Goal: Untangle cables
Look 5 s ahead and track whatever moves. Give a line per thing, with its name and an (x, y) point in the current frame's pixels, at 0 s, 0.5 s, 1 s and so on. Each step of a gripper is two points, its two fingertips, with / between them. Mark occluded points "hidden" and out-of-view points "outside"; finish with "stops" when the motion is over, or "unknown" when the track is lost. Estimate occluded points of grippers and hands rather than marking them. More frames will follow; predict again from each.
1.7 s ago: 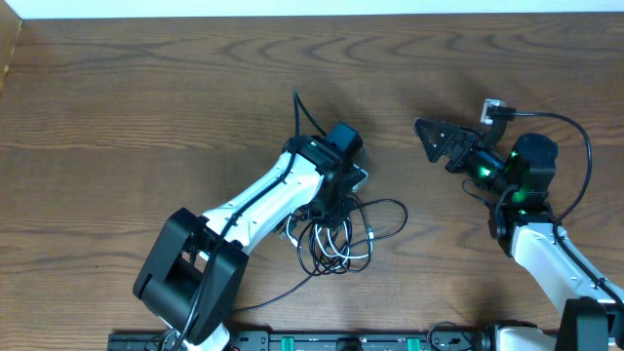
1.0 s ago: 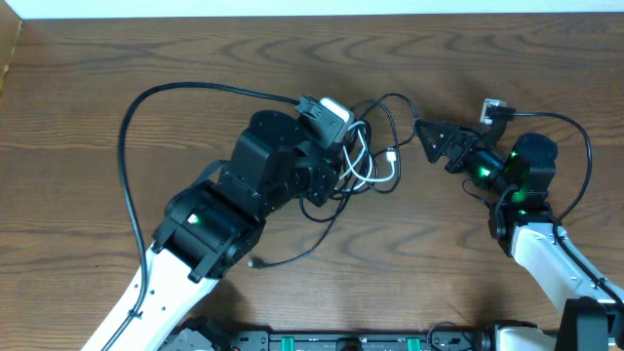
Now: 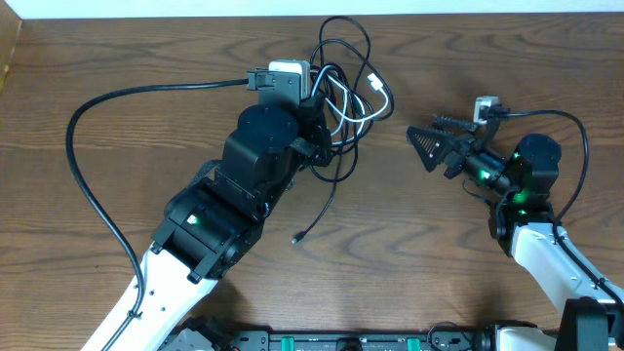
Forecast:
white cable: (349, 105) (362, 136) (373, 166) (376, 194) (376, 206) (378, 211) (378, 191) (378, 175) (386, 158) (406, 157) (371, 175)
long black cable: (343, 97) (366, 118) (387, 142) (398, 175) (402, 187) (404, 195) (397, 182) (393, 171) (391, 155) (410, 165) (375, 182)
short black cable: (332, 152) (340, 162) (346, 173) (349, 191) (346, 202) (352, 206) (348, 199) (343, 191) (334, 177) (322, 176) (298, 195)
robot's left gripper: (320, 96)/(323, 97) (331, 98)/(333, 99) (347, 139)/(348, 141) (350, 162)/(350, 164) (350, 175)/(350, 177) (358, 178)/(358, 181) (359, 173)/(359, 176) (361, 164)/(360, 167) (323, 132)/(323, 134) (282, 119)/(282, 120) (282, 119)/(283, 121)
robot's right gripper: (410, 130)/(432, 124) (408, 134)/(430, 124) (400, 142)/(419, 119) (391, 165)/(402, 123) (394, 172)/(401, 122) (376, 158)/(376, 157) (395, 136)/(395, 136) (426, 141)/(426, 141) (459, 154)/(459, 154) (487, 162)/(488, 163) (476, 151)/(499, 173)

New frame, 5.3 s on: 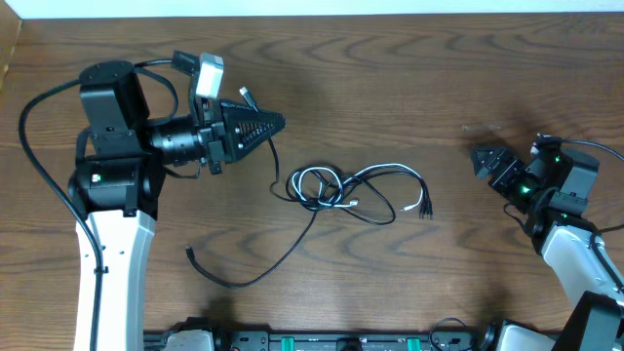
white cable: (349, 185) (349, 185) (349, 185) (349, 185) (350, 185) (352, 184) (354, 183) (335, 154) (326, 134) (335, 136) (332, 144)
long black cable: (355, 192) (355, 192) (355, 192) (355, 192) (357, 191) (359, 189) (362, 187) (348, 154) (340, 129) (348, 128) (346, 134)
short black cable: (284, 206) (274, 213) (274, 211) (274, 209) (275, 207) (277, 205) (279, 203) (286, 188) (297, 175) (308, 171) (306, 176)
robot's left gripper: (281, 120)/(282, 122) (220, 147)/(245, 144) (182, 171)/(225, 156) (254, 158)/(296, 172) (289, 166)/(317, 191) (300, 168)/(324, 192) (315, 176)/(317, 177) (321, 145)/(322, 145) (310, 105)/(312, 106) (329, 95)/(331, 96) (332, 108)/(334, 110)
robot's right gripper: (476, 151)/(500, 173) (476, 150)/(499, 173) (476, 150)/(499, 173) (476, 149)/(499, 173) (476, 149)/(499, 172) (476, 148)/(499, 172) (475, 148)/(499, 172) (471, 140)/(490, 155) (426, 132)/(437, 115) (370, 150)/(375, 125) (354, 142)/(361, 120)

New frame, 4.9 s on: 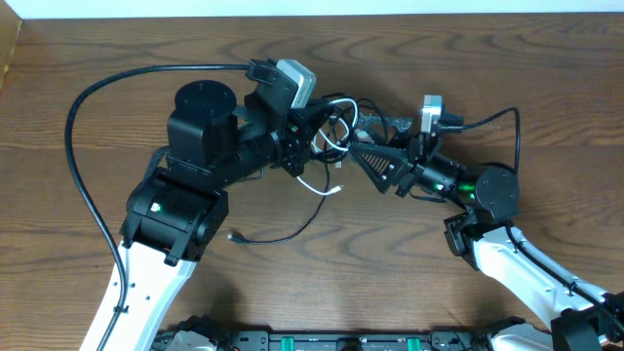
white cable: (331, 142) (335, 151) (339, 159) (322, 166) (314, 166) (331, 159) (334, 165) (347, 181) (351, 180) (353, 174) (360, 176)
long black cable: (346, 131) (344, 146) (343, 162) (335, 171) (328, 171) (334, 171) (338, 176) (347, 185) (353, 184) (357, 180) (363, 182)
short black cable: (306, 175) (308, 181) (309, 188) (295, 199) (285, 204) (296, 194) (301, 197) (313, 204) (318, 206) (320, 206) (328, 206)
robot's left gripper: (332, 106)/(334, 107) (336, 110)/(337, 111) (335, 117)/(337, 118) (302, 137)/(304, 137) (320, 119)/(322, 120) (343, 106)/(344, 106) (360, 118)/(361, 119) (389, 131)/(390, 133) (345, 123)/(347, 124) (332, 130)/(334, 131) (329, 159)/(331, 159)
robot's right gripper: (353, 144)/(360, 122) (361, 127)/(362, 125) (360, 140)/(364, 117) (374, 147)/(374, 118) (374, 138)/(378, 123) (352, 152)/(365, 132) (351, 140)/(368, 125) (362, 131)/(366, 128) (364, 127)/(364, 127) (362, 133)/(362, 133) (378, 128)/(378, 128)

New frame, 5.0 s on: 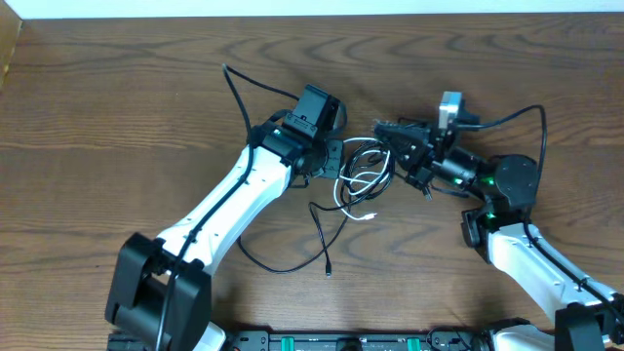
white cable: (360, 176) (365, 167) (367, 161) (365, 158) (352, 161) (330, 161) (289, 165) (254, 178) (236, 184) (226, 178) (238, 177)
long black cable: (363, 182) (377, 175) (409, 175) (447, 178) (467, 182) (462, 183) (452, 184) (444, 191) (424, 199) (374, 206) (374, 206)
short black cable: (328, 206) (341, 198) (365, 190) (389, 184) (394, 186) (381, 182) (344, 173) (305, 174) (281, 181) (256, 184) (256, 185)
robot's left gripper: (329, 159)/(331, 159) (313, 159)/(314, 159) (290, 157)/(292, 158) (261, 154)/(263, 154) (242, 153)/(243, 153) (229, 152)/(231, 152) (162, 164)/(163, 164) (136, 182)/(138, 181) (128, 188)/(129, 186) (153, 169)/(154, 168) (205, 158)/(207, 157)
robot's right gripper: (378, 128)/(378, 128) (422, 112)/(422, 112) (528, 94)/(528, 94) (592, 112)/(592, 112) (611, 132)/(611, 132) (600, 139)/(600, 139) (607, 144)/(607, 144) (621, 152)/(621, 152) outside (591, 140)/(593, 147) (496, 140)/(500, 145)

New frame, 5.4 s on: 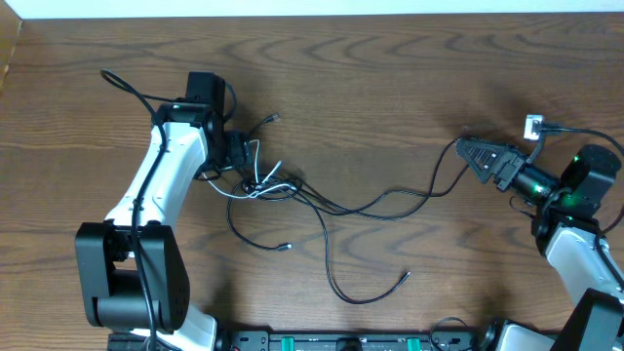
white cable: (247, 176) (247, 178) (247, 180) (254, 182) (257, 181) (253, 184) (249, 190) (258, 191) (298, 144) (310, 152) (323, 161)
long black cable: (374, 206) (374, 206) (373, 206) (373, 208) (375, 209) (372, 206) (370, 203) (380, 184) (395, 136) (397, 120) (402, 119)
short black cable: (256, 186) (256, 186) (256, 186) (258, 187) (264, 189) (259, 190) (256, 192) (267, 183) (303, 124) (319, 128) (332, 134)
robot's left gripper: (206, 165)/(243, 158) (216, 168)/(253, 174) (241, 168)/(267, 191) (265, 189)/(270, 196) (303, 177)/(304, 178) (273, 174)/(286, 188) (260, 176)/(272, 195) (286, 182)/(287, 183) (314, 106)/(315, 107) (325, 107)/(326, 108) (357, 117)/(358, 118)
robot's right gripper: (461, 143)/(471, 146) (456, 144)/(468, 147) (450, 147)/(464, 150) (450, 147)/(464, 150) (450, 147)/(462, 147) (448, 151)/(459, 147) (448, 151)/(459, 147) (451, 149)/(458, 147) (406, 156)/(409, 133) (356, 168)/(361, 147) (353, 147)/(366, 130)

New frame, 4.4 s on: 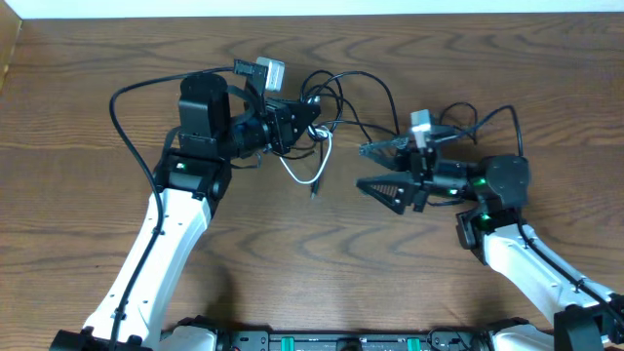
white cable: (307, 150) (320, 159) (333, 168) (336, 170) (341, 170) (339, 171) (336, 175) (306, 196) (289, 209) stops
long black cable: (396, 120) (401, 119) (406, 118) (407, 117) (405, 117) (401, 123) (388, 129) (365, 140) (351, 147) stops
short black cable: (316, 127) (329, 133) (342, 138) (346, 139) (346, 142) (345, 158) (334, 166) (316, 187) (305, 199) stops
robot's left gripper: (320, 108)/(321, 108) (355, 116)/(356, 116) (356, 117)/(357, 118) (356, 119)/(357, 120) (359, 122)/(360, 123) (323, 132)/(325, 132) (295, 144)/(304, 144) (257, 149)/(275, 147) (245, 167)/(270, 164) (255, 193)/(274, 185) (257, 211)/(272, 198)
robot's right gripper: (358, 177)/(360, 151) (353, 149)/(365, 130) (360, 139)/(360, 139) (356, 144)/(365, 131) (360, 138)/(360, 138) (354, 153)/(354, 153) (371, 143)/(371, 143) (388, 136)/(388, 136) (386, 142)/(396, 131) stops

